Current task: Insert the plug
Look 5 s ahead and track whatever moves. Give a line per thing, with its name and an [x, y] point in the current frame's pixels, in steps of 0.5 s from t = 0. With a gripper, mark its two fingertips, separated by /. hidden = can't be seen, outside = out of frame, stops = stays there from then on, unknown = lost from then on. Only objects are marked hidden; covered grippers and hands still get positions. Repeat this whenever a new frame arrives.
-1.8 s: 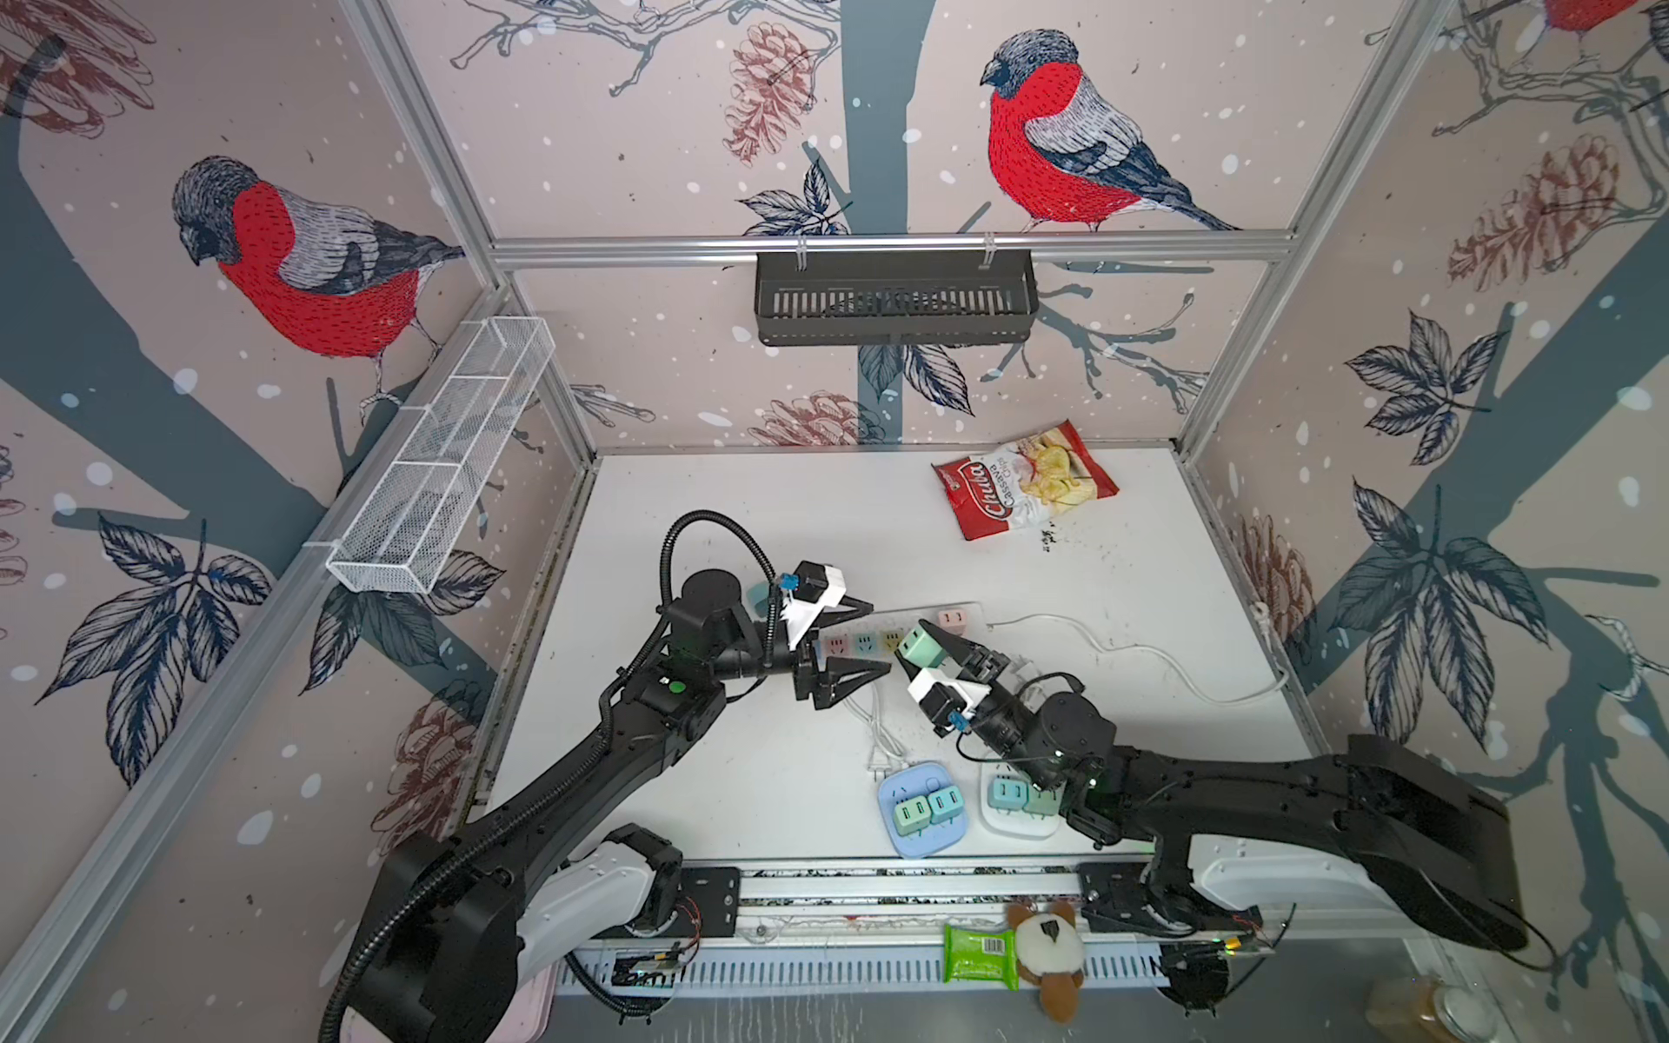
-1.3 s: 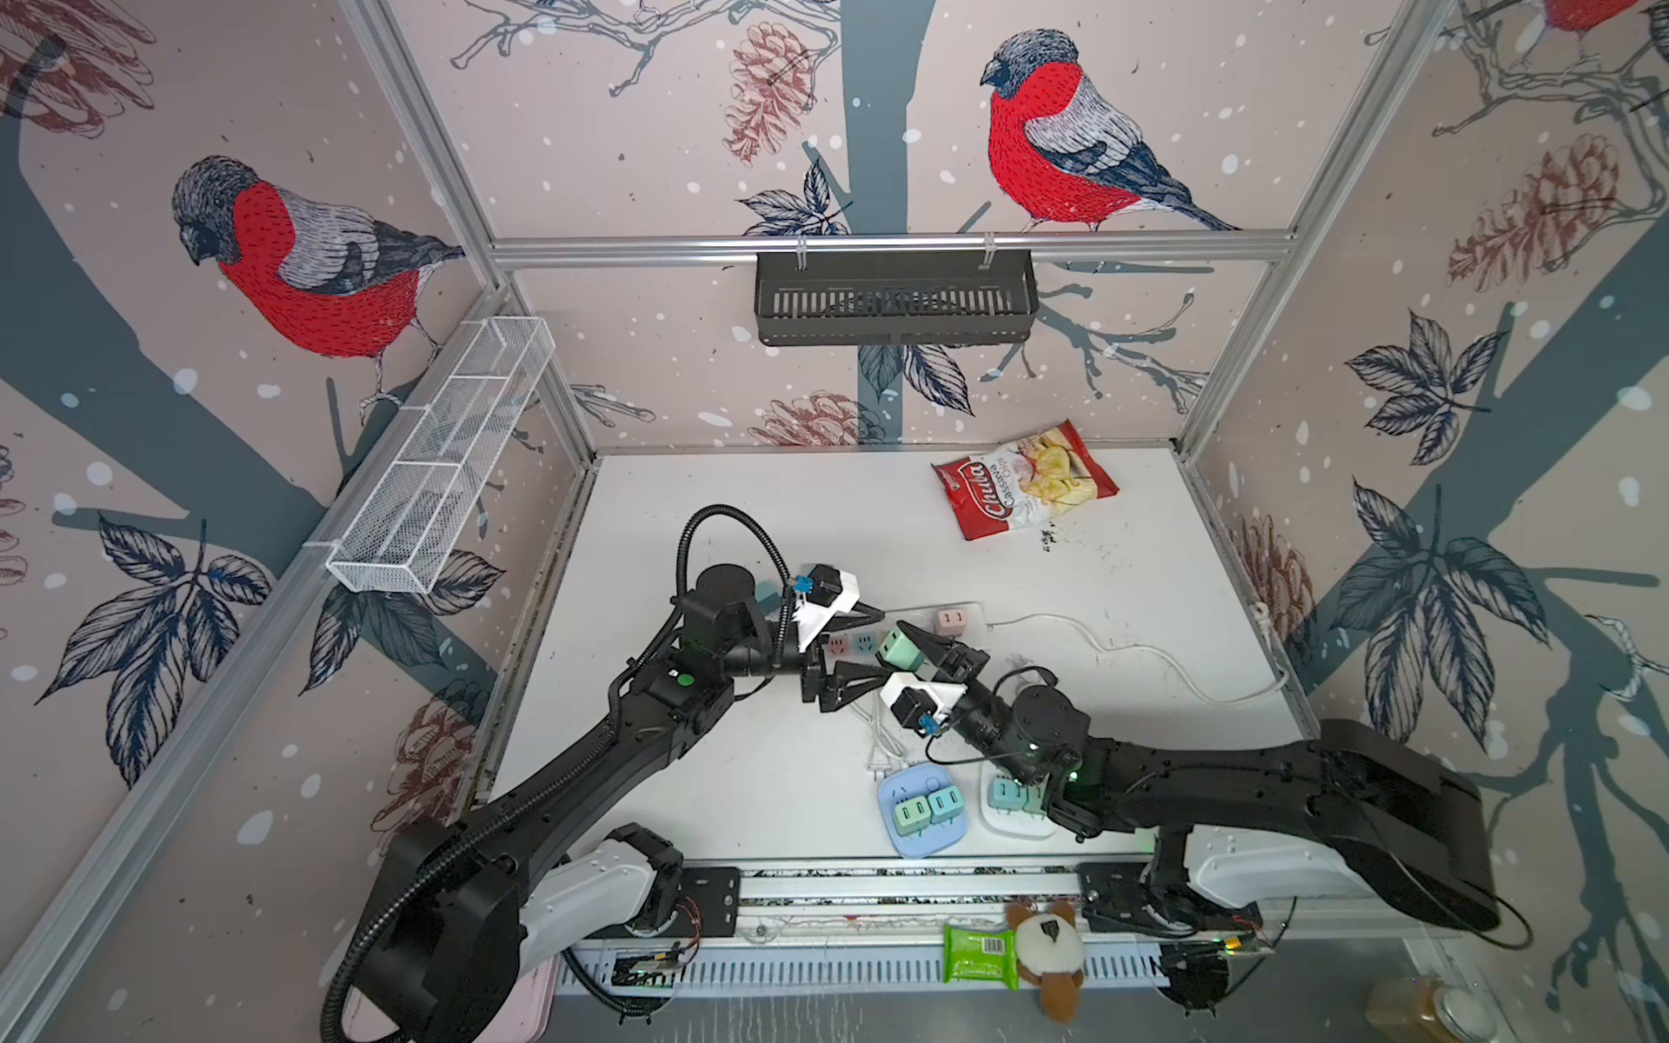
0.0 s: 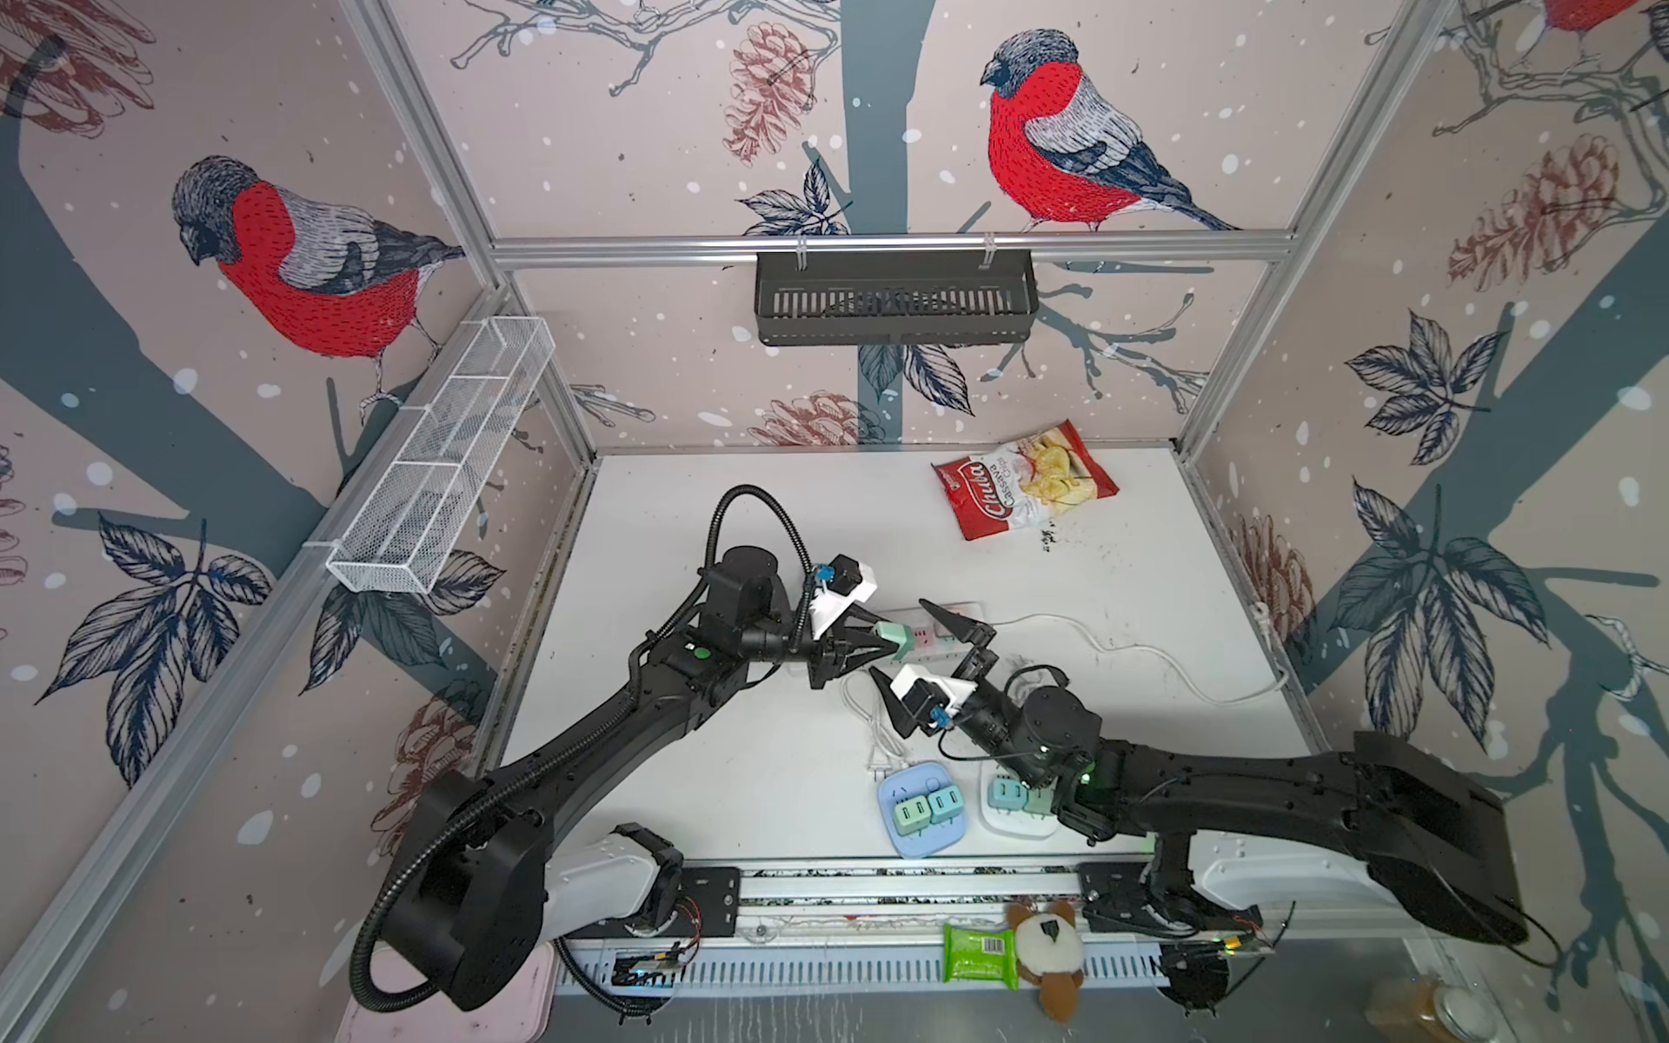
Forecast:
green plug: [889, 636] [885, 633] [881, 629] [876, 626] hidden hidden hidden hidden hidden hidden [934, 618]
robot's left gripper: [891, 628]/[896, 646] [869, 625]/[876, 645] [879, 632]/[884, 651] [894, 624]/[899, 641] [908, 605]/[913, 623] [918, 608]/[923, 626] [921, 615]/[924, 633] [916, 625]/[920, 643] [922, 627]/[926, 645] [925, 627]/[929, 645] [938, 623]/[941, 640]
robot's right gripper: [873, 668]/[920, 604] [950, 629]/[1014, 583] [1065, 553]/[1132, 561] [1068, 553]/[1132, 568] stops

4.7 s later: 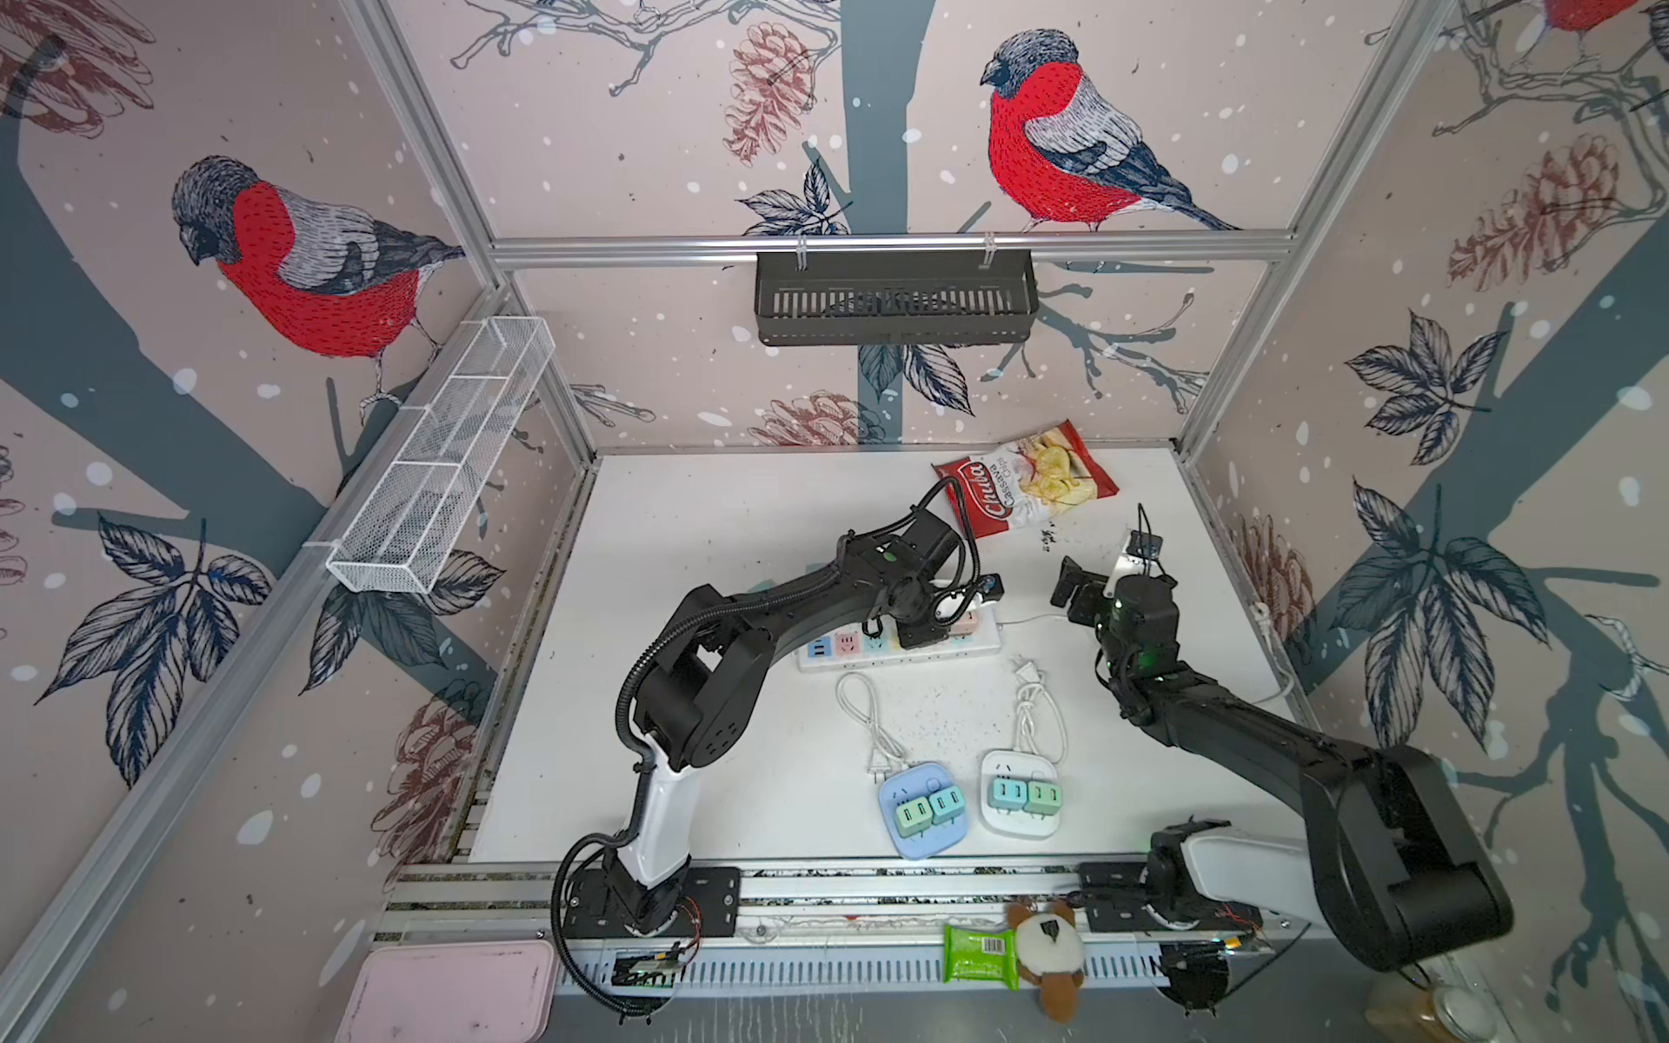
robot's left gripper: [935, 623]/[939, 640] [937, 622]/[940, 638] [937, 617]/[941, 634] [894, 567]/[918, 634] [675, 547]/[746, 548] [656, 601]/[721, 584] [647, 595]/[712, 574] stops
robot's right gripper: [1065, 561]/[1129, 575] [1065, 561]/[1129, 576] [1068, 557]/[1132, 572] [1071, 560]/[1136, 576] [1084, 562]/[1147, 583] [1073, 551]/[1131, 568] [860, 535]/[914, 527] [794, 546]/[839, 528] [795, 572]/[830, 546] [796, 585]/[826, 559] [797, 597]/[825, 570]

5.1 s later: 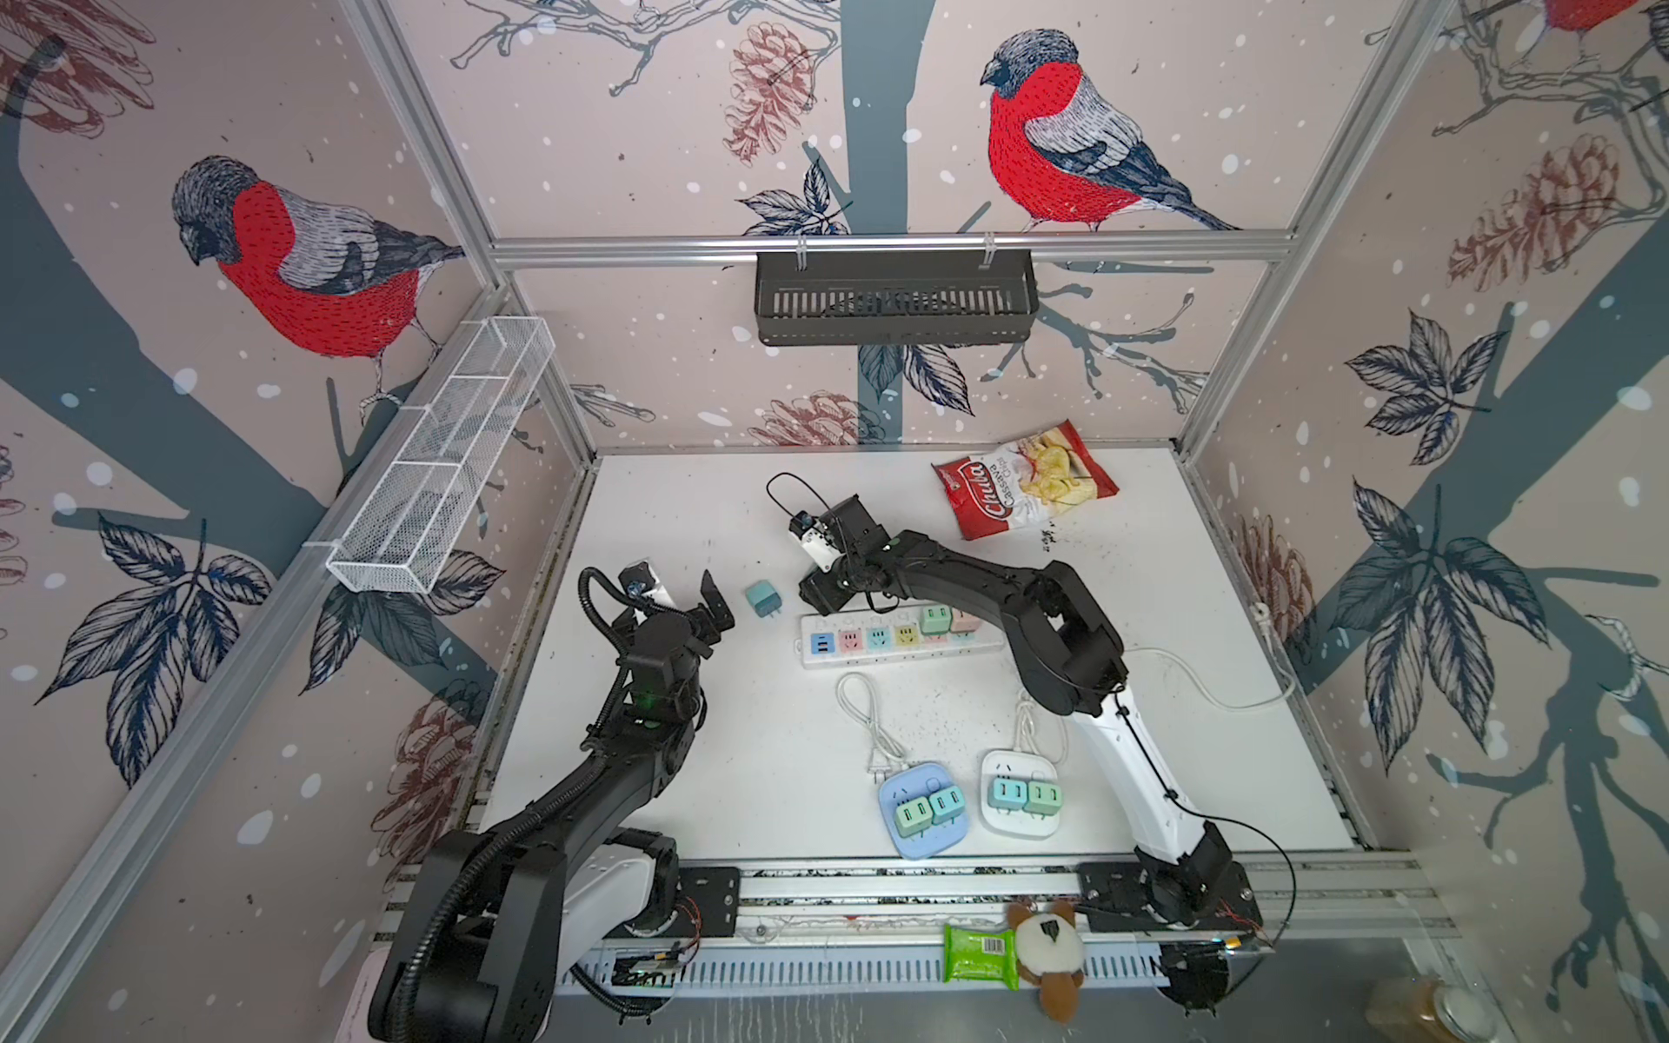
teal plug: hidden hidden [832, 553] [879, 563] [926, 574] [925, 585] [920, 616] [917, 617] [901, 618] [865, 624] hidden
robot's left gripper: [642, 598]/[706, 574] [641, 596]/[705, 573] [645, 595]/[708, 572] [659, 591]/[722, 576] [729, 567]/[776, 580] [815, 585]/[853, 612] [862, 590]/[899, 622] [897, 604]/[930, 638] [918, 613]/[931, 624] [869, 608]/[884, 621] [891, 647]/[899, 667]
robot's right gripper: [799, 597]/[826, 572] [809, 589]/[824, 574] [822, 563]/[840, 547] [902, 564]/[923, 549] [909, 588]/[929, 565] [910, 596]/[930, 572] [905, 633]/[921, 603] [902, 638]/[918, 607] [902, 635]/[919, 605] [917, 664]/[953, 605] [969, 611]/[1021, 565]

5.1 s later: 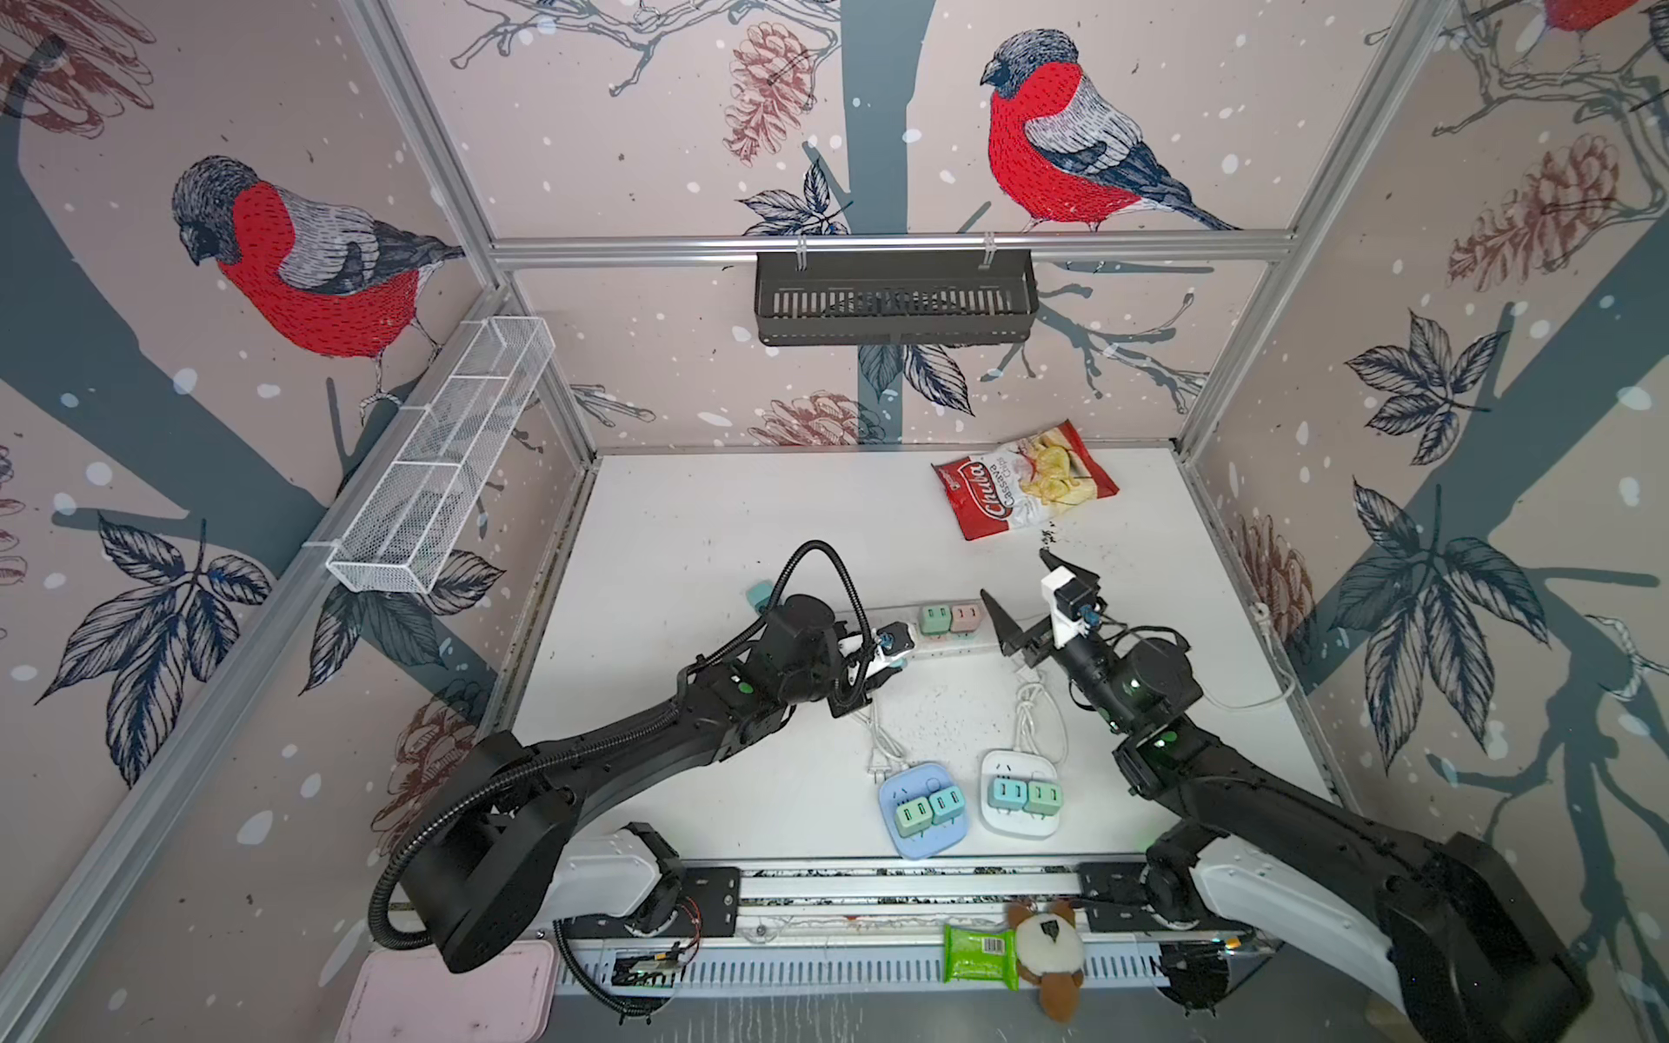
robot's left gripper: [892, 649]/[899, 669] [900, 649]/[906, 669] [895, 608]/[900, 626] [901, 612]/[905, 630] [913, 616]/[916, 634] [911, 617]/[914, 635] [916, 621]/[919, 638] [923, 620]/[927, 636] [905, 586]/[924, 646] [694, 568]/[760, 571] [644, 615]/[704, 591]
robot's right gripper: [984, 590]/[1039, 553] [1012, 547]/[1068, 536] [1024, 539]/[1081, 536] [1028, 535]/[1084, 534] [1029, 533]/[1085, 533] [1030, 533]/[1085, 534] [1030, 534]/[1086, 534] [1029, 534]/[1085, 534] [1030, 534]/[1086, 534] [1029, 533]/[1086, 534] [1017, 525]/[1070, 526]

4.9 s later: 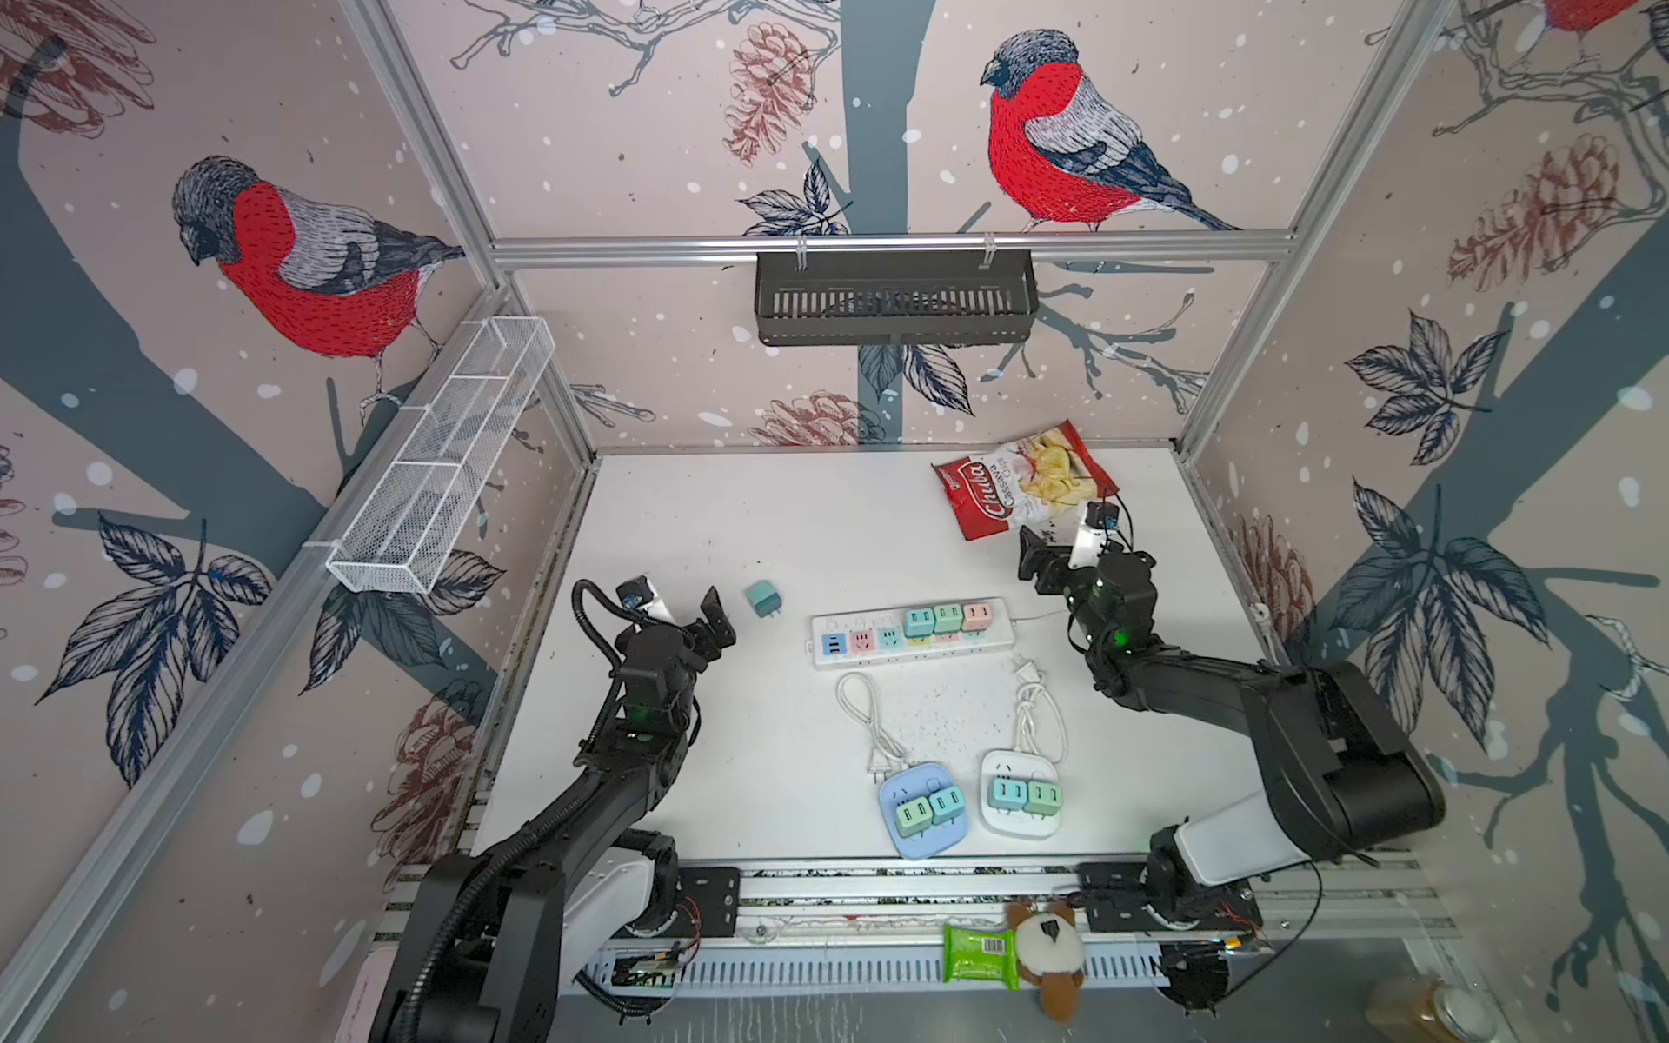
teal plug: [761, 597] hidden hidden hidden hidden hidden hidden [824, 574] [938, 569] [956, 578] [957, 588]
robot's left gripper: [651, 612]/[712, 590] [619, 629]/[676, 601] [616, 644]/[671, 609] [603, 658]/[653, 615] [598, 660]/[647, 615] [598, 660]/[647, 615] [598, 660]/[647, 615] [603, 659]/[653, 616] [611, 655]/[663, 615] [662, 600]/[710, 583] [789, 536]/[836, 549]
robot's right gripper: [1022, 529]/[1078, 530] [952, 515]/[1008, 509] [834, 544]/[885, 525] [751, 582]/[795, 562] [734, 600]/[778, 580] [729, 608]/[768, 589] [742, 614]/[763, 602] [805, 581]/[829, 564] [927, 570]/[952, 555] [937, 583]/[962, 563] [938, 592]/[961, 571]

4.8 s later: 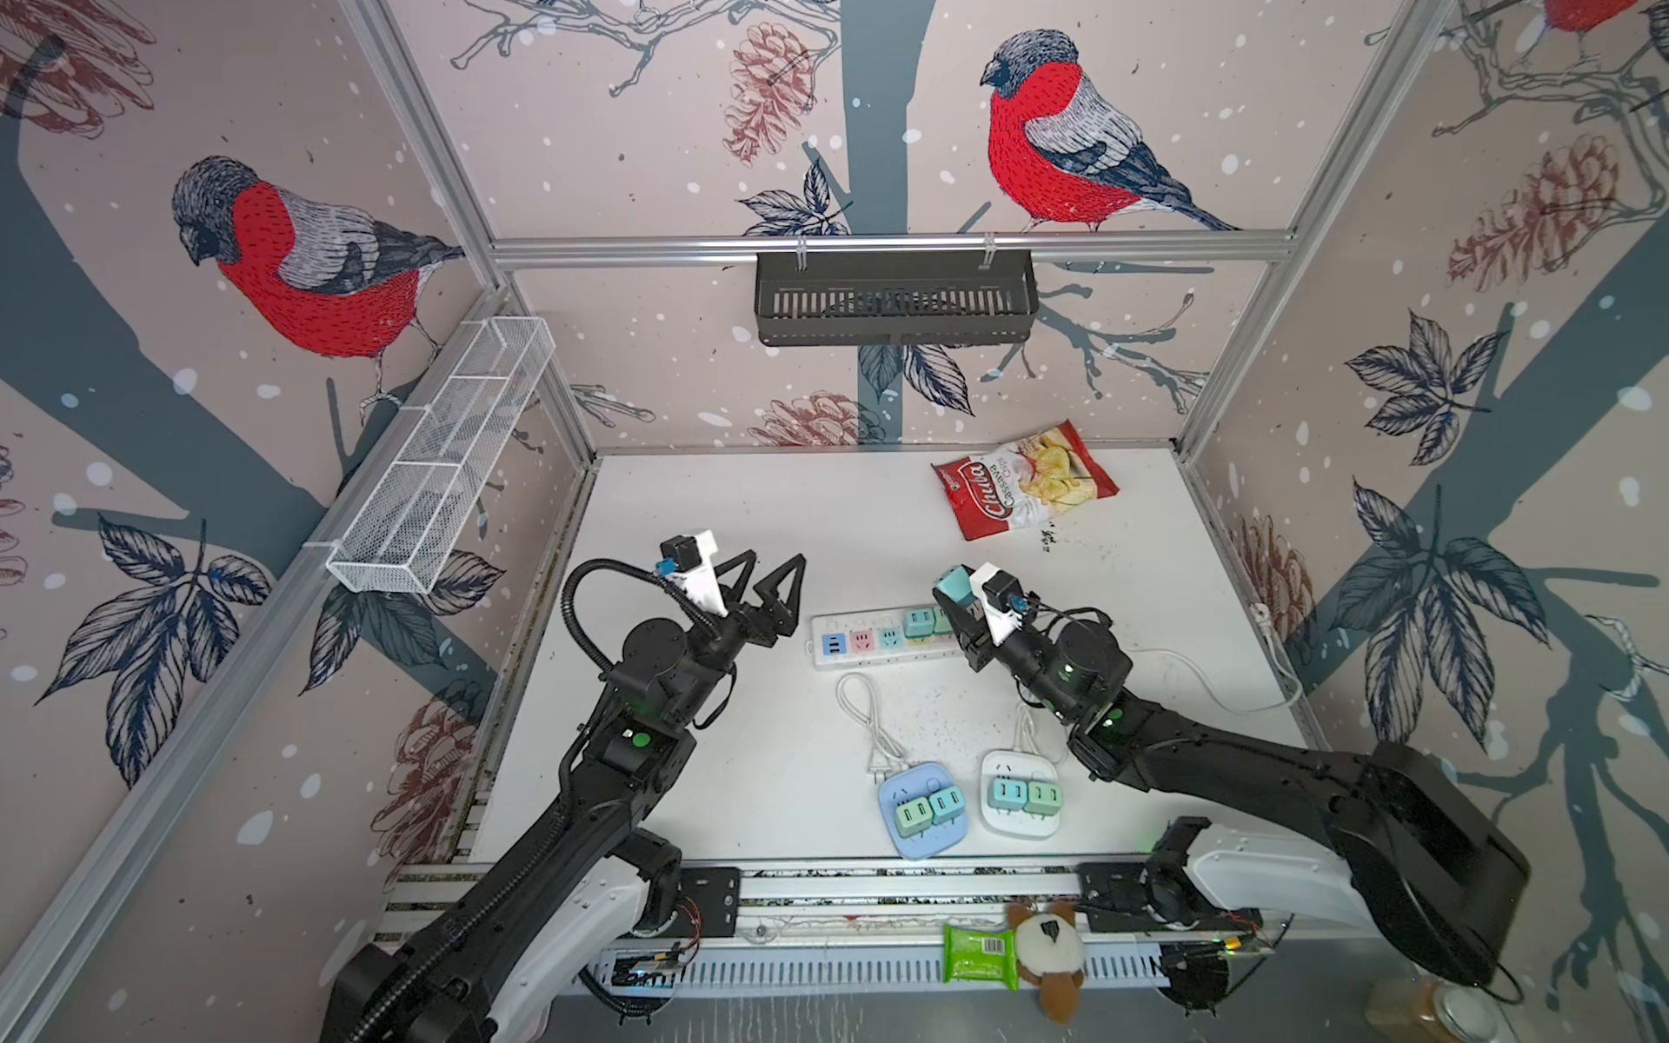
teal plug: [955, 584] [962, 596] [957, 610] [957, 639] [968, 649] [960, 649] [923, 642] [887, 635] [850, 628] hidden hidden
robot's left gripper: [756, 552]/[803, 557] [805, 522]/[855, 539] [862, 558]/[904, 588] [914, 581]/[953, 619] [940, 607]/[970, 641] [969, 633]/[985, 655] [942, 615]/[954, 628] [853, 592]/[867, 604] [863, 618]/[872, 636] [861, 627]/[868, 646] [880, 625]/[884, 644]
robot's right gripper: [935, 590]/[959, 570] [944, 603]/[967, 582] [936, 619]/[958, 595] [931, 647]/[951, 619] [943, 654]/[964, 626] [944, 657]/[964, 628] [940, 660]/[984, 607] [1005, 593]/[1072, 561] [1047, 543]/[1109, 543] stops

